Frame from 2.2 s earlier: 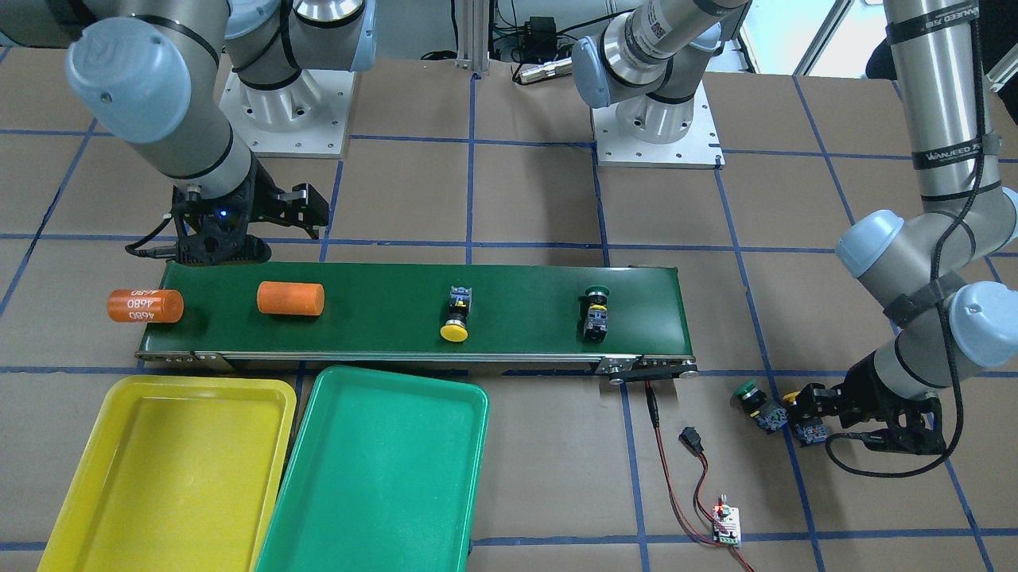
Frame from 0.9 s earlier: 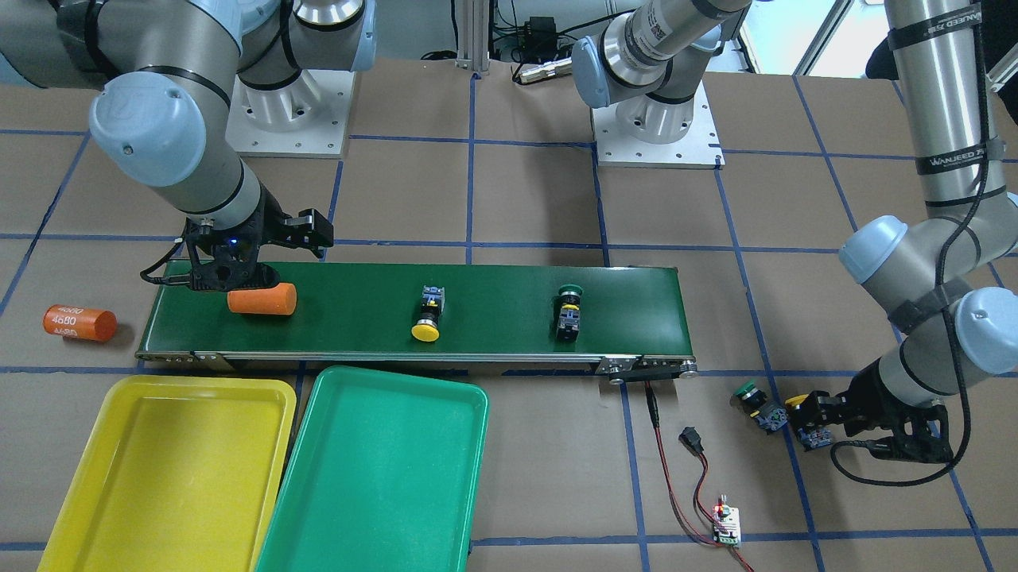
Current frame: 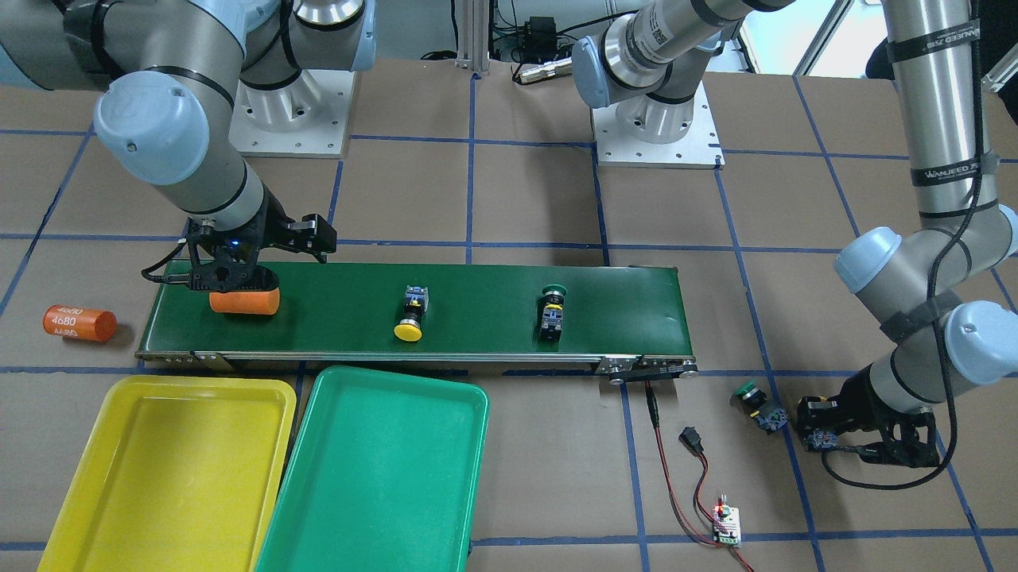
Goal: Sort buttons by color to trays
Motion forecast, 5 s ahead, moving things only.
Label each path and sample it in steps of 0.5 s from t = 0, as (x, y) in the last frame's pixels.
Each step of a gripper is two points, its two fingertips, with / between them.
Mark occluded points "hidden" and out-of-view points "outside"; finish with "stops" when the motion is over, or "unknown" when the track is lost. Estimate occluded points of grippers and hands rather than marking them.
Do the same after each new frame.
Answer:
plain orange cylinder: (245, 299) (234, 298) (223, 297) (211, 297) (199, 296) (188, 296) (176, 296) (161, 296) (146, 296) (138, 289) (134, 279)
yellow-capped push button: (412, 315) (401, 315) (390, 315) (379, 315) (368, 315) (356, 314) (344, 313) (333, 314) (322, 314) (304, 324) (283, 338)
green-capped push button: (552, 313) (541, 313) (530, 313) (519, 313) (509, 312) (498, 311) (487, 311) (475, 311) (464, 311) (452, 311) (441, 311)
yellow-capped push button: (818, 426) (775, 381) (732, 336) (700, 322) (674, 321) (655, 322) (645, 324) (634, 323) (624, 321) (612, 321) (600, 321)
robot's left gripper: (827, 431)/(800, 429) (829, 402)/(802, 399) (760, 342)/(732, 336) (680, 327)/(654, 317) (673, 330)/(647, 320) (687, 332)/(644, 320) (743, 343)/(680, 335) (821, 372)/(760, 376) (824, 410)/(772, 422) (799, 411)/(751, 425) (788, 419)/(755, 429)
robot's right gripper: (320, 256)/(256, 258) (329, 265)/(265, 267) (337, 269)/(275, 272) (337, 269)/(276, 272) (337, 269)/(275, 272) (338, 271)/(277, 274) (342, 279)/(282, 278) (345, 286)/(285, 284) (346, 289)/(290, 287) (325, 295)/(303, 294) (292, 340)/(268, 340)

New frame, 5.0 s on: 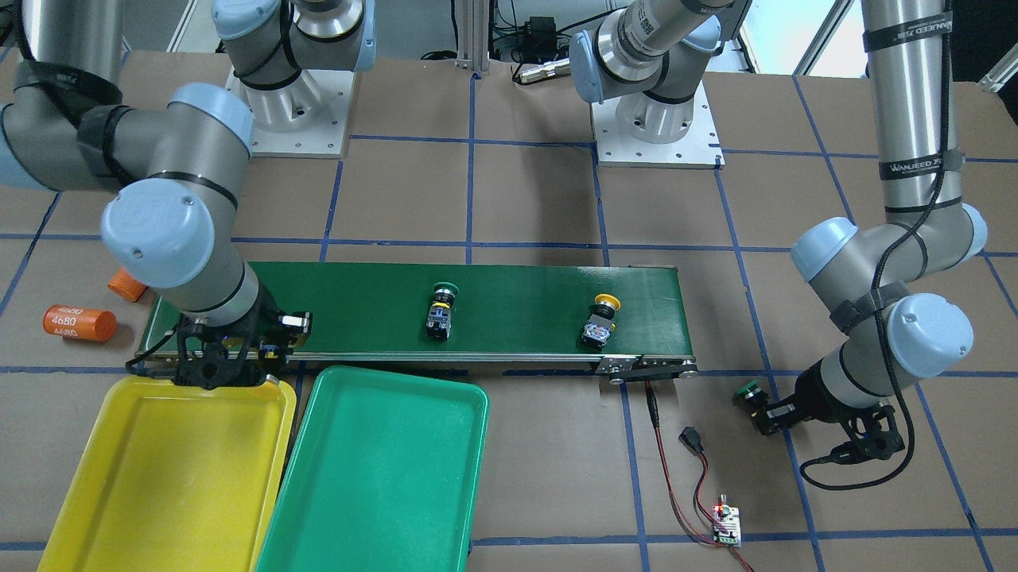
plain orange cylinder: (134, 278) hidden hidden hidden hidden hidden (113, 264) (113, 264) (113, 264) hidden hidden
yellow-capped push button: (282, 338) (239, 445) (242, 449) stops
green-capped push button: (441, 311) (428, 311) (416, 311) (404, 311) (392, 311) (380, 311) (367, 312) (354, 312) (341, 313) (335, 353) (331, 412)
yellow-capped push button: (600, 321) (588, 321) (577, 321) (565, 321) (553, 321) (541, 321) (530, 321) (519, 321) (508, 321) (496, 321) (484, 321)
green-capped push button: (762, 407) (777, 397) (738, 358) (703, 324) (688, 320) (673, 317) (659, 316) (648, 319) (637, 323) (625, 324) (614, 324)
robot's left gripper: (788, 420)/(757, 429) (809, 420)/(784, 425) (778, 388)/(750, 387) (721, 348)/(695, 342) (701, 341)/(676, 332) (689, 346)/(664, 337) (674, 343)/(649, 333) (696, 340)/(640, 318) (742, 308)/(677, 291) (758, 238)/(688, 225) (775, 212)/(704, 208)
robot's right gripper: (289, 344)/(265, 344) (256, 426)/(232, 427) (269, 427)/(216, 428) (280, 361)/(212, 362) (300, 293)/(238, 293) (308, 286)/(247, 287) (358, 287)/(296, 285) (374, 301)/(318, 298) (357, 311)/(330, 310) (351, 391)/(328, 391) (337, 449)/(313, 449)

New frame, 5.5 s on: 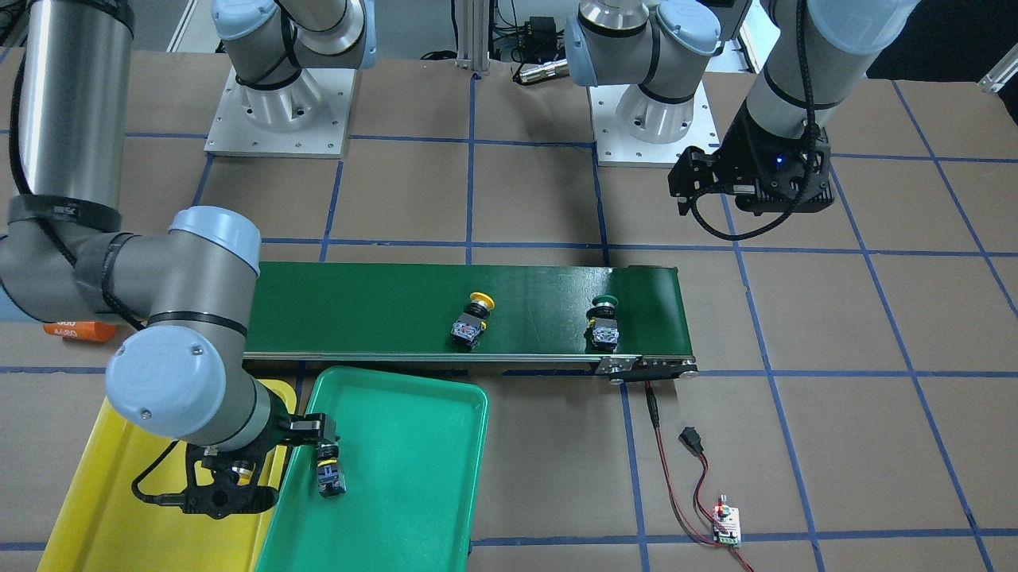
yellow-capped push button: (472, 321) (461, 320) (449, 320) (437, 319) (425, 319) (415, 319) (404, 319) (392, 320) (380, 321) (359, 331) (326, 357)
green-capped push button: (603, 324) (591, 324) (580, 324) (568, 324) (557, 324) (547, 323) (536, 323) (525, 323) (513, 323) (502, 323) (490, 323)
robot's left gripper: (751, 212)/(684, 211) (733, 211)/(667, 209) (737, 214)/(670, 212) (736, 216)/(669, 214) (736, 224)/(670, 222) (735, 225)/(669, 223) (734, 228)/(668, 226) (735, 230)/(670, 228) (734, 230)/(669, 227) (733, 226)/(667, 223) (727, 224)/(663, 221)
robot's right gripper: (316, 435)/(259, 436) (280, 356)/(210, 359) (287, 319)/(223, 321) (291, 318)/(228, 319) (294, 318)/(231, 320) (296, 319)/(234, 321) (320, 318)/(257, 318) (380, 317)/(319, 312) (395, 322)/(336, 317) (385, 327)/(341, 324) (353, 349)/(323, 347)

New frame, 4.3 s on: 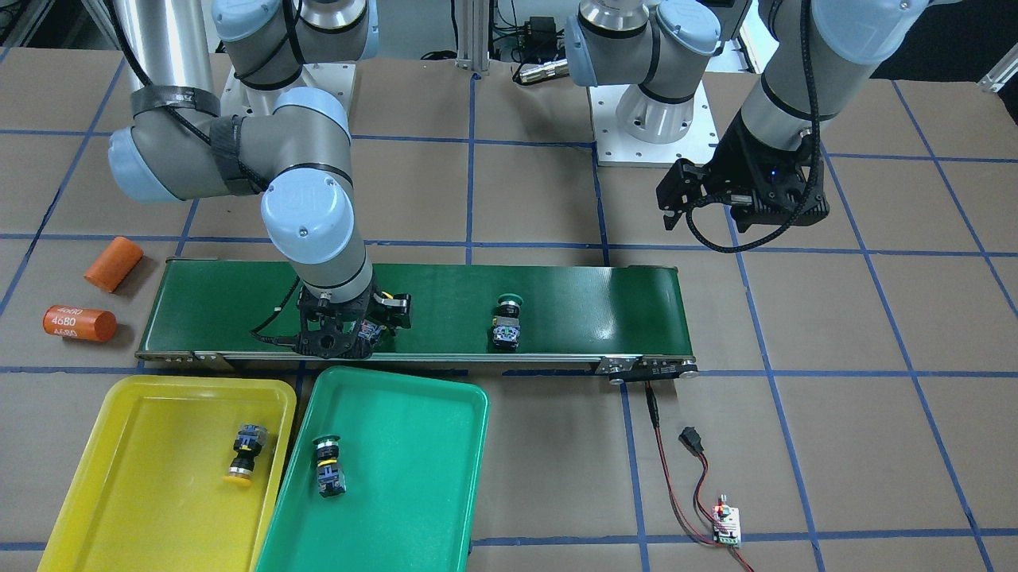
yellow-capped push button: (372, 321) (339, 347) (285, 387) (191, 455) (196, 461) (200, 466) stops
green-capped push button: (506, 323) (495, 323) (483, 323) (471, 322) (459, 322) (446, 321) (434, 321) (423, 321) (411, 321) (399, 321) (386, 321)
robot's right gripper: (391, 326)/(341, 322) (371, 332)/(341, 331) (300, 400)/(267, 401) (211, 460)/(176, 466) (222, 432)/(152, 443) (259, 330)/(193, 341) (290, 306)/(229, 317) stops

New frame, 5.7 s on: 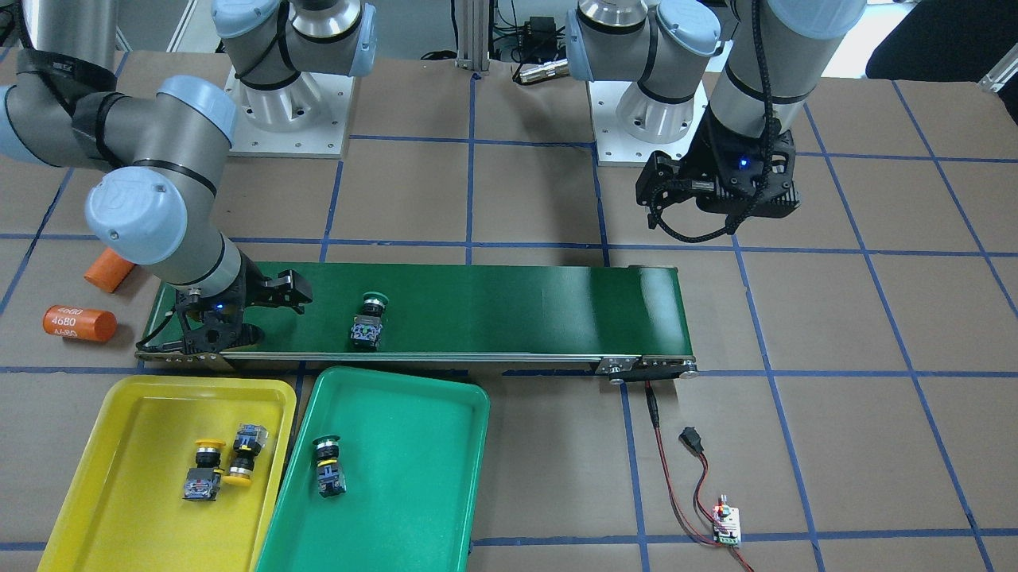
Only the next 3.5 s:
green-capped push button: (367, 321) (356, 321) (344, 321) (335, 333) (328, 349) (343, 389) (358, 430) (372, 466)
robot's right gripper: (298, 307)/(237, 317) (327, 309)/(264, 319) (356, 318)/(295, 324) (350, 332)/(306, 336) (339, 368)/(310, 372) (363, 451)/(333, 456) (371, 438)/(304, 449) (354, 308)/(277, 319)

